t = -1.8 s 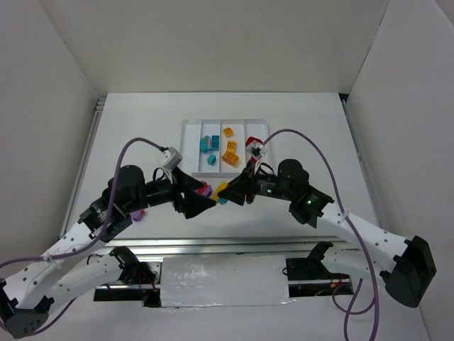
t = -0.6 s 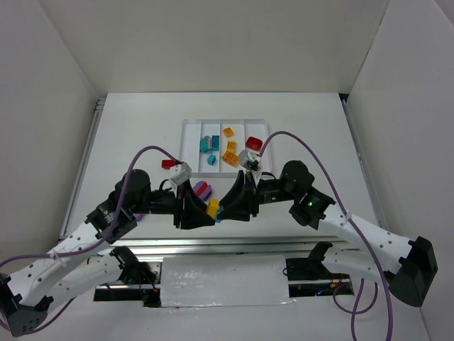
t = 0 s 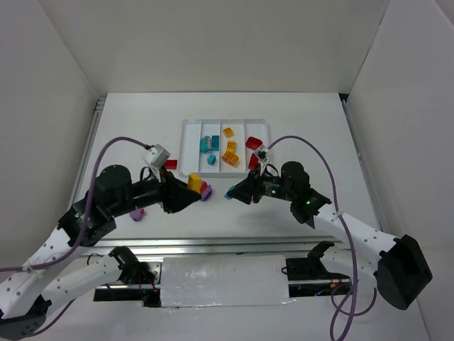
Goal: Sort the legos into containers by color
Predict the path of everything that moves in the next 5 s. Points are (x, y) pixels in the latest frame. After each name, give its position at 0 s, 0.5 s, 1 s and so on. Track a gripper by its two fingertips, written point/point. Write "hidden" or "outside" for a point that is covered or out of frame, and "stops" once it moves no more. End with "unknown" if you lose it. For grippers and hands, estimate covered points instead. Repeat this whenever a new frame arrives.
long yellow brick: (194, 183) (157, 178) (149, 176) (151, 177) (155, 177) (182, 182) (207, 194) (206, 197) (204, 194) (219, 146) (230, 140)
small teal brick: (230, 193) hidden (205, 151) (206, 147) stops
teal oval picture brick: (206, 144) (206, 144) hidden hidden hidden (207, 134) stops
robot's left gripper: (195, 188)/(201, 195) (145, 178)/(157, 179) (147, 183)/(159, 184) (149, 183)/(160, 185) (149, 183)/(161, 185) (162, 183)/(173, 186) (209, 200)/(213, 207) (210, 204)/(211, 212) (211, 199)/(214, 214) (168, 175)/(191, 178) (146, 186)/(171, 188)
robot's right gripper: (228, 192)/(232, 188) (206, 139)/(214, 140) (201, 149)/(209, 150) (203, 143)/(211, 143) (200, 140)/(213, 141) (208, 152)/(224, 153) (207, 191)/(213, 183) (205, 203)/(205, 197) (203, 198)/(204, 192) (219, 144)/(228, 145) (228, 123)/(236, 124)

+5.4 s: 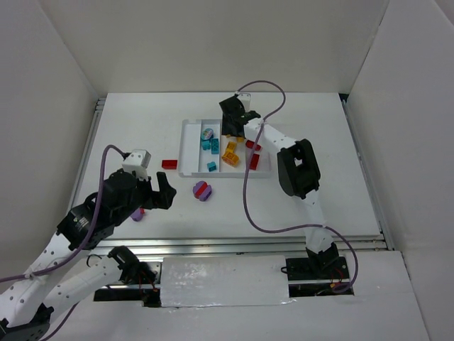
purple curved brick: (206, 193) hidden hidden (206, 193) (210, 203) (208, 210) (214, 210) (208, 199) (201, 197) (201, 209) (199, 220)
red rounded brick: (201, 190) hidden hidden (201, 190) (206, 201) (211, 210) (210, 212) (204, 199) (196, 199) (194, 210) (191, 221)
purple curved brick: (199, 188) hidden hidden hidden (204, 204) (207, 210) (205, 214) (201, 200) (192, 200) (189, 212) (185, 222)
robot's left gripper: (150, 187)/(176, 189) (132, 183)/(158, 180) (136, 184)/(162, 182) (137, 184)/(163, 182) (138, 184)/(164, 183) (167, 194)/(187, 194) (199, 208)/(209, 204) (204, 206)/(208, 204) (195, 194)/(200, 195) (196, 206)/(200, 212) (196, 214)/(196, 223)
robot's right gripper: (230, 131)/(248, 132) (192, 167)/(218, 166) (197, 191)/(220, 194) (190, 184)/(213, 188) (196, 189)/(214, 191) (202, 216)/(217, 204) (201, 220)/(213, 203) (190, 209)/(205, 193) (188, 218)/(203, 196) (217, 216)/(223, 194) (209, 227)/(206, 207)

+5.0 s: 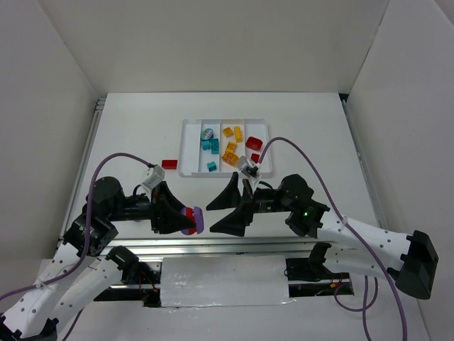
purple curved brick: (199, 220) (198, 220) (207, 200) hidden (197, 133) (193, 137) (188, 141) stops
red rounded brick: (191, 221) (190, 222) (177, 211) (162, 195) (158, 195) (163, 199) (167, 202) (176, 212) (177, 217) stops
purple curved brick: (185, 222) (185, 222) (172, 212) (159, 197) (156, 197) (159, 201) (164, 204) (171, 214) (172, 218) stops
robot's left gripper: (196, 214)/(196, 223) (195, 216)/(196, 224) (180, 202)/(184, 211) (160, 187)/(169, 191) (158, 188)/(167, 192) (158, 188)/(167, 193) (160, 191)/(168, 196) (181, 204)/(183, 214) (183, 208)/(184, 219) stops
robot's right gripper: (209, 227)/(206, 207) (196, 224)/(195, 218) (203, 201)/(206, 195) (175, 142)/(183, 142) (194, 131)/(203, 131) (182, 132)/(198, 132) (196, 170)/(206, 161) (202, 223)/(199, 205) (185, 222)/(183, 208) (184, 228)/(180, 211) (185, 231)/(181, 215)

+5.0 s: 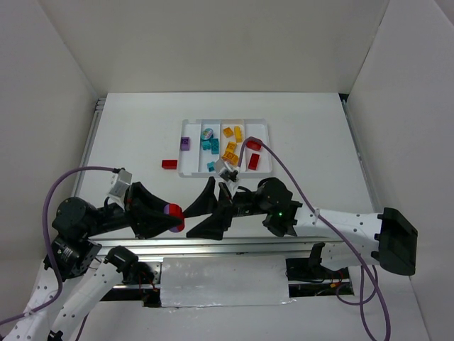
red rounded brick: (177, 217) (175, 217) (179, 214) (179, 215) (192, 204) (199, 198) hidden hidden hidden (253, 133) (253, 133)
purple curved brick: (171, 218) (170, 218) (172, 215) (173, 216) (174, 217) (169, 206) (162, 194) (167, 189) (175, 175) (183, 160) (187, 156)
robot's left gripper: (182, 208)/(183, 218) (181, 208)/(182, 218) (177, 199)/(182, 222) (178, 205)/(179, 223) (180, 209)/(181, 221) (166, 188)/(173, 194) (160, 188)/(169, 192) (163, 191)/(171, 196) (165, 182)/(175, 183) (179, 157)/(189, 155) (174, 151)/(195, 147)
robot's right gripper: (186, 233)/(181, 215) (178, 225)/(176, 215) (181, 223)/(180, 214) (183, 223)/(182, 213) (194, 216)/(192, 206) (217, 141)/(224, 141) (253, 131)/(261, 131) (258, 129)/(265, 128) (253, 128)/(270, 127) (230, 179)/(251, 176) (235, 182)/(256, 177)

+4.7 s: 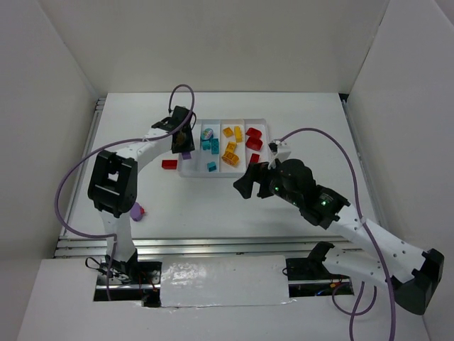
red rectangular brick: (170, 164) (170, 164) (170, 164) (170, 164) (170, 164) (171, 161) (190, 144) (267, 142) (263, 150) (264, 155) (264, 156)
robot's left gripper: (180, 151)/(190, 149) (166, 154)/(188, 148) (145, 173)/(163, 160) (151, 173)/(161, 154) (157, 177)/(166, 159) (160, 170)/(163, 161) (189, 130)/(196, 124) (264, 137)/(272, 139) (254, 145)/(270, 149) (228, 112)/(252, 113) (118, 203)/(135, 184)
robot's right gripper: (234, 182)/(255, 178) (235, 183)/(256, 179) (234, 190)/(255, 186) (233, 195)/(253, 190) (233, 197)/(253, 192) (231, 199)/(251, 193) (260, 178)/(280, 183) (284, 184)/(303, 192) (282, 188)/(302, 195) (274, 188)/(295, 193) (249, 193)/(270, 193)

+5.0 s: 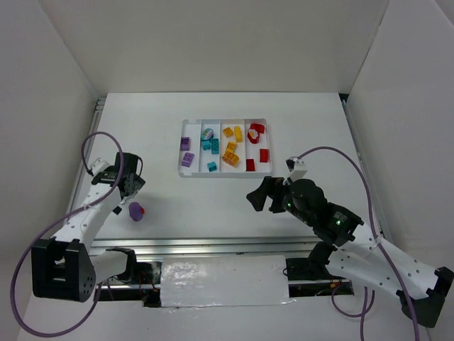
purple oval brick: (135, 211) (136, 212) (140, 210) (175, 192) (198, 188) (207, 188) (210, 189) (215, 206) (220, 218) (219, 214) (221, 213)
small red piece: (143, 210) (143, 210) (146, 207) (179, 192) (201, 190) (211, 191) (215, 192) (223, 207) (230, 220) (230, 216) (231, 215)
robot's left gripper: (118, 206)/(134, 187) (128, 214)/(144, 196) (134, 212)/(143, 202) (164, 189)/(175, 184) (195, 185)/(205, 183) (202, 186)/(212, 184) (204, 186)/(215, 182) (208, 181)/(220, 195) (220, 203)/(218, 223) (219, 206)/(219, 216) (220, 206)/(221, 215)
robot's right gripper: (248, 194)/(269, 193) (244, 198)/(264, 196) (241, 199)/(261, 196) (224, 205)/(239, 201) (208, 203)/(218, 198) (203, 194)/(218, 190) (207, 195)/(213, 191) (217, 210)/(220, 203) (223, 227)/(222, 217) (218, 226)/(217, 210) (229, 218)/(230, 208)

